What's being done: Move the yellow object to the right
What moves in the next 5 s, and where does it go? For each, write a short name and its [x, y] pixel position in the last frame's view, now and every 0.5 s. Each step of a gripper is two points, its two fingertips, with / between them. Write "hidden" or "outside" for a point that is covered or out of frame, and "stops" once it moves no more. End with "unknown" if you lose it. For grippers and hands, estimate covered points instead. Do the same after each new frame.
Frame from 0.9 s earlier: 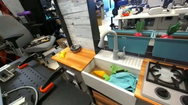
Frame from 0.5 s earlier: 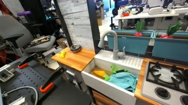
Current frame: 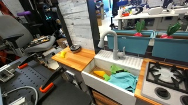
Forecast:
yellow toy banana: [63, 54] [63, 54] [63, 54] [63, 54] [63, 54] [64, 54] [65, 51] [71, 50] [78, 53] [82, 58] [83, 58]
gripper: [56, 18]/[45, 19] [62, 41]/[52, 39] [63, 52]/[55, 50] [65, 53]/[57, 52] [66, 55]/[61, 54] [66, 54]/[64, 54] [65, 53]/[63, 53] [72, 50]/[70, 49] [81, 54]/[79, 53] [84, 58]/[82, 57] [85, 58]/[81, 56]

